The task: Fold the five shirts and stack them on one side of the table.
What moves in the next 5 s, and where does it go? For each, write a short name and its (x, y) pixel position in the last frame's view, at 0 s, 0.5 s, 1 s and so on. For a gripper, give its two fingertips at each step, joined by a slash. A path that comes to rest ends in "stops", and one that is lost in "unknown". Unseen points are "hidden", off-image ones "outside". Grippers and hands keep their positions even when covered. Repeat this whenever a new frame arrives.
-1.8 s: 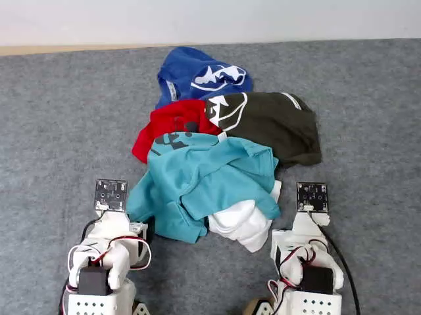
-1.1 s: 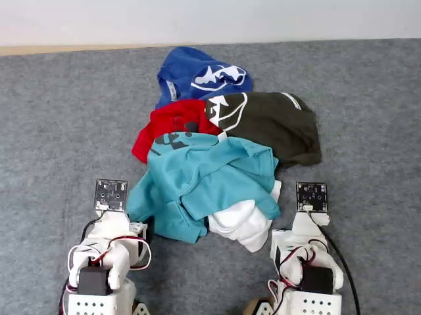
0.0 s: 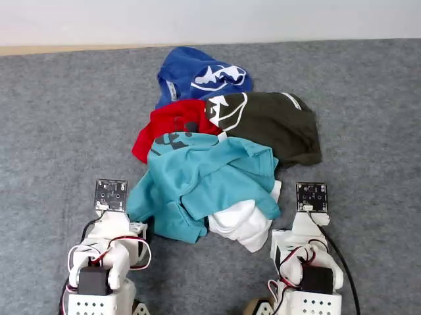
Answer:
left gripper: (130, 227)/(138, 228) (137, 227)/(145, 229) (144, 228)/(152, 229) (142, 227)/(150, 229) (133, 226)/(141, 227) (125, 213)/(132, 214) (115, 194)/(122, 194) (106, 175)/(112, 175) (97, 159)/(104, 159) (111, 141)/(118, 142) (119, 152)/(126, 153)
right gripper: (295, 231)/(288, 231) (295, 231)/(288, 231) (295, 231)/(288, 231) (297, 231)/(291, 231) (302, 231)/(295, 230) (305, 214)/(298, 213) (311, 202)/(304, 202) (324, 185)/(317, 184) (332, 172)/(325, 171) (330, 173)/(324, 171) (324, 172)/(317, 171)

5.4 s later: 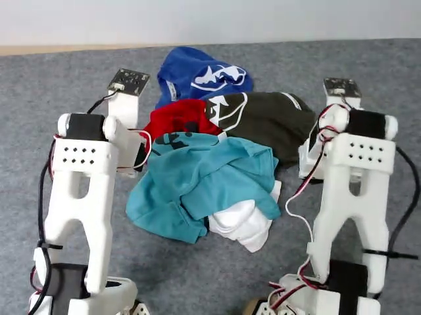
teal shirt: (201, 182) (201, 182) (201, 182) (201, 183) (201, 183) (175, 176) (142, 166) (63, 185) (19, 207) (20, 214) (20, 215)
white shirt: (241, 213) (241, 213) (241, 213) (241, 213) (241, 213) (205, 206) (161, 197) (81, 199) (39, 210) (39, 216) (39, 217)
left gripper: (125, 160)/(132, 161) (125, 161)/(139, 167) (141, 165)/(163, 178) (172, 172)/(192, 186) (186, 176)/(205, 191) (156, 162)/(171, 173) (115, 144)/(124, 149) outside (0, 176)/(1, 152) (51, 134)/(72, 122) (121, 119)/(152, 117)
right gripper: (319, 171)/(312, 170) (296, 169)/(289, 169) (305, 173)/(298, 173) (320, 180)/(313, 180) (324, 183)/(315, 184) (324, 183)/(316, 184) (324, 183)/(316, 184) (322, 192)/(313, 194) (321, 198)/(312, 201) (321, 198)/(312, 201) (324, 192)/(315, 194)

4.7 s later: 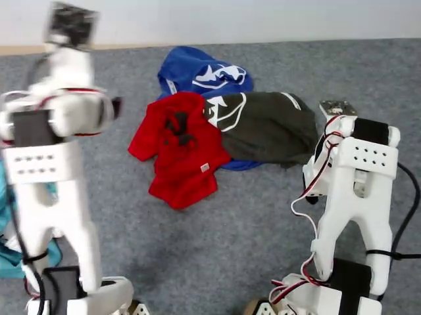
red shirt: (181, 148) (181, 148) (182, 150) (160, 140) (93, 150) (39, 157) stops
dark olive shirt: (264, 128) (264, 128) (264, 128) (264, 128) (264, 128) (264, 128) (264, 128) (264, 128) (263, 129) (238, 123) (66, 114)
left gripper: (84, 106)/(120, 102) (146, 127)/(174, 127) (167, 136)/(185, 149) (139, 102)/(146, 105) (62, 116)/(66, 112) (20, 123)/(27, 116) (123, 99)/(151, 102) (174, 108)/(195, 112) (212, 125)/(218, 128) (194, 96)/(201, 98) (47, 75)/(54, 72)
right gripper: (321, 198)/(312, 201) (326, 188)/(317, 190) (330, 188)/(322, 190) (349, 188)/(341, 187) (350, 187)/(341, 187) (350, 187)/(341, 186) (350, 187)/(341, 186) (346, 194)/(337, 193) (341, 203)/(332, 202) stops

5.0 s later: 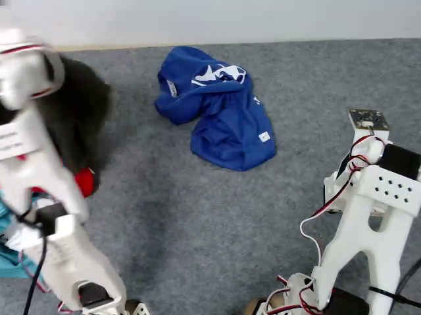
dark olive shirt: (66, 114) (32, 128) (38, 131) stops
royal blue shirt: (216, 108) (216, 108) (216, 108) (216, 108) (216, 108) (217, 108) (223, 111) (230, 125) (183, 121) (171, 138) (164, 139)
left gripper: (47, 75)/(54, 72) outside outside (107, 71)/(132, 68) (155, 93)/(174, 100) (173, 106)/(183, 112) (195, 83)/(201, 87) (230, 59)/(237, 64) (135, 56)/(141, 60) (99, 108)/(105, 110) (86, 115)/(92, 116)
right gripper: (341, 203)/(332, 202) (341, 203)/(332, 202) (341, 203)/(332, 202) (341, 203)/(332, 202) (341, 203)/(332, 202) (341, 203)/(332, 202) (340, 202)/(331, 201) (309, 194)/(301, 195) (291, 190)/(282, 193) (262, 181)/(251, 186) (240, 163)/(227, 172)

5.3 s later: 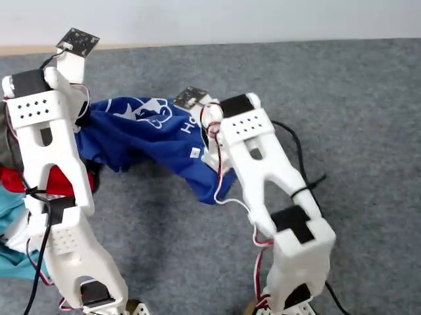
royal blue shirt: (160, 139) (160, 139) (159, 134) (157, 127) (155, 120) (178, 127) (205, 175) (210, 185) stops
left gripper: (78, 119)/(84, 120) (78, 119)/(84, 120) (75, 109)/(81, 111) (70, 97)/(77, 99) (66, 85)/(72, 87) (72, 72)/(79, 74) (95, 142)/(116, 153) (144, 175)/(162, 190) (171, 198)/(183, 217) (175, 206)/(184, 226) (176, 200)/(183, 216)
right gripper: (228, 153)/(212, 164) (214, 158)/(206, 164) (227, 145)/(221, 149) (247, 126)/(241, 130) (266, 107)/(261, 110) (316, 75)/(309, 79) (295, 123)/(289, 126) (295, 136)/(289, 139) (300, 136)/(294, 140) stops

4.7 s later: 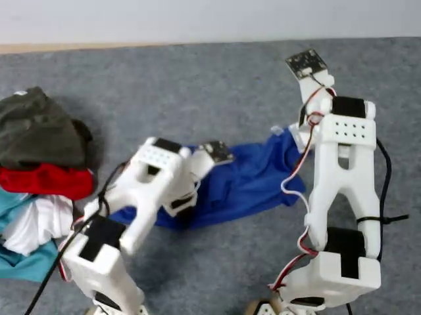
left gripper: (176, 205)/(184, 224) (176, 197)/(182, 211) (175, 194)/(182, 209) (173, 199)/(179, 214) (174, 196)/(178, 203) (173, 188)/(179, 198) (174, 185)/(180, 192) (175, 179)/(180, 184) stops

